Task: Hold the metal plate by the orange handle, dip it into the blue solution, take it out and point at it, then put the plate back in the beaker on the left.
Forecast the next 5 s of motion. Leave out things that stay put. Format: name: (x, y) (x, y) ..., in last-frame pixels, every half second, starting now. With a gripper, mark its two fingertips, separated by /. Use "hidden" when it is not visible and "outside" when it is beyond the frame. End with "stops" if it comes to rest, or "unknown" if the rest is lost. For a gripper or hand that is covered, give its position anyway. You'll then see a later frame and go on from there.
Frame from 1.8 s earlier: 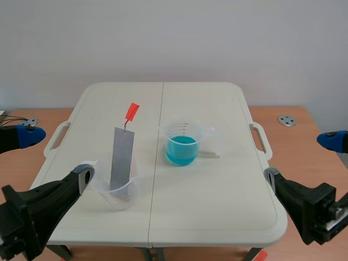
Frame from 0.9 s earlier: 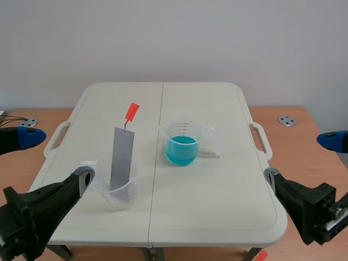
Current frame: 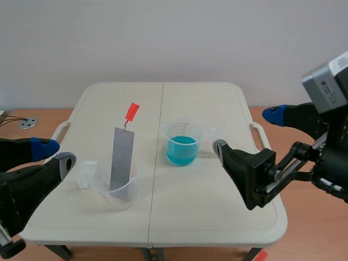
metal plate with orange handle: (122, 157) (122, 157) (122, 157) (122, 157) (122, 157) (122, 157) (122, 157) (120, 158) (117, 159) (110, 156) (99, 150)
robot's left gripper: (58, 151)/(67, 157) (48, 183)/(48, 183) outside outside outside outside outside stops
robot's right gripper: (223, 142)/(269, 116) (188, 127)/(230, 111) (158, 120)/(196, 110) (129, 115)/(166, 109) (108, 113)/(145, 110) (97, 113)/(134, 113) (102, 113)/(128, 115) (108, 114)/(125, 115) (117, 115)/(117, 115) (109, 114)/(110, 114) (82, 133)/(82, 133)

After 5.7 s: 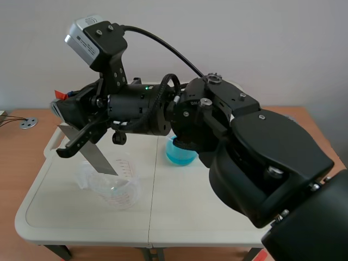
metal plate with orange handle: (84, 143) (100, 115) (134, 104) (166, 79) (184, 62) (194, 57) (188, 72) (184, 77) stops
robot's left gripper: outside outside outside (6, 252)/(6, 252) (28, 180)/(28, 180) (80, 131)/(80, 131) (116, 123)/(116, 123) (155, 123)/(155, 123) (172, 121)/(172, 121) (170, 117)/(170, 117) (128, 107)/(128, 107)
robot's right gripper: (59, 104)/(59, 104) (75, 68)/(76, 68) (124, 51)/(124, 51) (164, 23)/(164, 23) (182, 3)/(182, 3) (193, 4)/(193, 4) (185, 30)/(186, 30) stops

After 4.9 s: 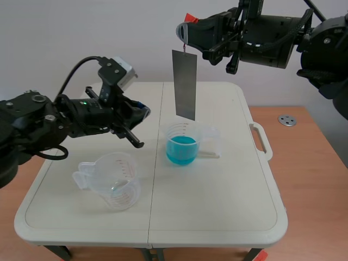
metal plate with orange handle: (185, 77) (185, 77) (185, 77) (183, 85) (182, 101) (182, 114) (181, 122) (181, 127) stops
robot's left gripper: (148, 112)/(148, 112) (43, 101)/(43, 101) outside outside outside outside stops
robot's right gripper: (184, 30)/(184, 29) (184, 30)/(184, 29) (184, 30)/(184, 29) (181, 42)/(182, 42) (179, 59)/(180, 59) (177, 82)/(178, 82) (181, 95)/(181, 95) stops

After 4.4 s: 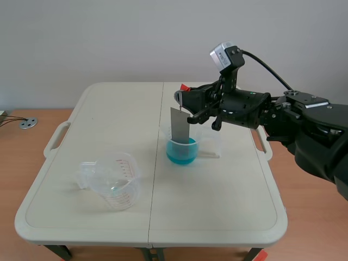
metal plate with orange handle: (181, 127) (181, 127) (182, 126) (181, 124) (178, 119) (177, 107) (177, 93) (181, 77) (187, 62) stops
robot's left gripper: outside outside outside outside outside outside outside outside (37, 143)/(37, 143) (121, 125)/(121, 125) (149, 114)/(149, 114)
robot's right gripper: (181, 96)/(181, 96) (181, 96)/(181, 96) (181, 95)/(181, 95) (184, 91)/(184, 91) (175, 81)/(175, 81) (175, 67)/(176, 67) (175, 54)/(175, 53) (186, 19)/(186, 19) (189, 7)/(189, 7) stops

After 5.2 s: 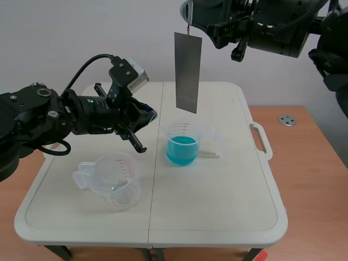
metal plate with orange handle: (188, 64) (188, 64) (188, 64) (188, 64) (186, 64) (175, 62) (148, 72) (124, 88) (107, 103) (102, 112) (97, 121)
robot's left gripper: (152, 115)/(152, 115) (156, 111)/(156, 111) (156, 111)/(156, 111) (142, 106)/(142, 106) (6, 124)/(6, 124) outside outside outside outside stops
robot's right gripper: (189, 9)/(189, 9) (189, 9)/(189, 9) (189, 9)/(189, 9) (189, 9)/(189, 9) (189, 9)/(189, 9) (170, 5)/(170, 5) (141, 19)/(141, 19) (110, 33)/(111, 33) (78, 55)/(79, 55) (64, 55)/(64, 54) (67, 62)/(67, 61)

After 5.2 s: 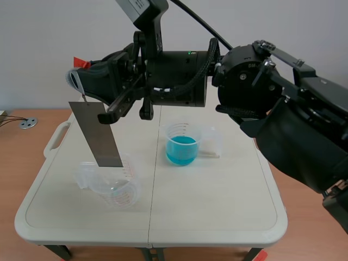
metal plate with orange handle: (95, 125) (97, 139) (98, 153) (104, 165) (106, 167) (111, 165) (117, 162) stops
robot's left gripper: outside outside outside outside outside outside outside outside outside outside (19, 123)/(61, 161)
robot's right gripper: (77, 76)/(77, 76) (86, 90)/(87, 90) (84, 114)/(84, 114) (89, 131)/(90, 131) (90, 132)/(90, 131) (83, 134)/(97, 128) (100, 110)/(131, 102) (109, 99)/(143, 88) (178, 76)/(209, 62) (212, 101)/(242, 83) (222, 112)/(254, 94)

